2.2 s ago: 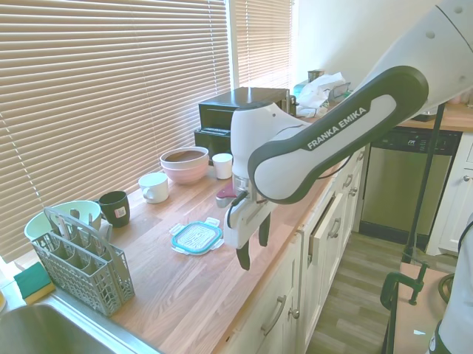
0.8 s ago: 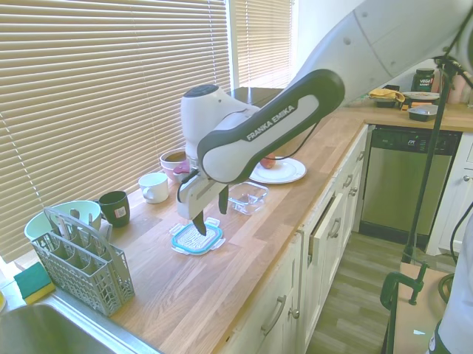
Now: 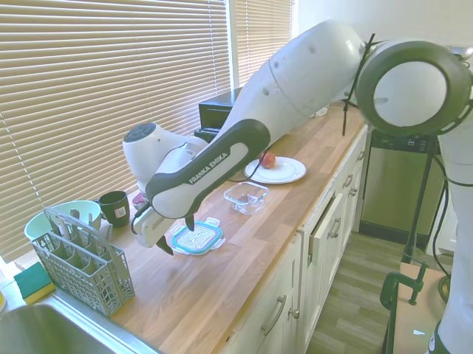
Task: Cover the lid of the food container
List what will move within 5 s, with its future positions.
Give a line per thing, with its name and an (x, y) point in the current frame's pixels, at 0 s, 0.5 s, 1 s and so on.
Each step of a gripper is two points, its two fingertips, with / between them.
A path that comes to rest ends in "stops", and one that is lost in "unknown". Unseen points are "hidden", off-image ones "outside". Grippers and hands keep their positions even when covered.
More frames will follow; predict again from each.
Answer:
clear lid with blue rim: (197, 237) (197, 237) (197, 237) (198, 237) (199, 236) (201, 235) (203, 235) (203, 234) (204, 231) (206, 221) (209, 215)
gripper: (190, 229)/(172, 250) (190, 229)/(172, 251) (195, 232)/(177, 254) (199, 231)/(181, 253) (201, 232)/(183, 253) (197, 238)/(186, 252) (192, 244)/(190, 247) (190, 244)/(190, 244) (189, 240)/(189, 240) (193, 222)/(193, 222) (203, 199)/(203, 199)

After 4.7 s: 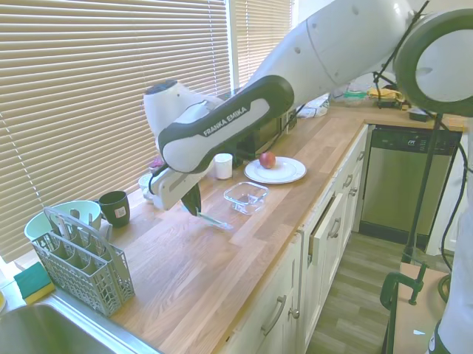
clear lid with blue rim: (207, 218) (210, 213) (224, 206) (233, 195) (236, 189) (236, 186) (237, 183) (242, 183) (243, 185) (242, 186) (239, 192)
gripper: (196, 212)/(196, 212) (209, 195)/(209, 195) (226, 186)/(226, 186) (235, 174)/(235, 174) (238, 168)/(238, 168) (238, 165)/(238, 165) (241, 161)/(241, 161) (251, 161)/(251, 161) (252, 163)/(252, 163) (255, 167)/(255, 167) (256, 180)/(256, 180)

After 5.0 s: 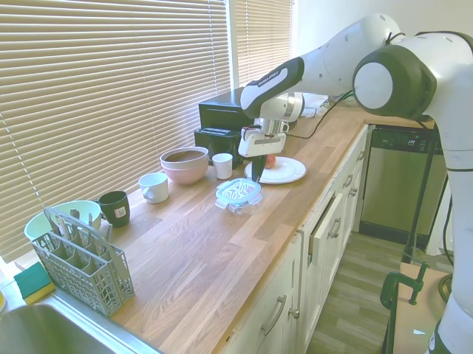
clear lid with blue rim: (239, 192) (237, 190) (240, 190) (239, 192) (239, 195) (241, 196) (244, 198) (244, 198) (246, 195) stops
gripper: (256, 180)/(256, 180) (256, 184)/(256, 184) (260, 183)/(260, 183) (257, 183)/(257, 183) (256, 186)/(256, 186) (262, 183)/(262, 183) (264, 188)/(264, 188) (265, 191)/(265, 191) (268, 185)/(268, 185) (269, 189)/(269, 189) (270, 190)/(270, 190)

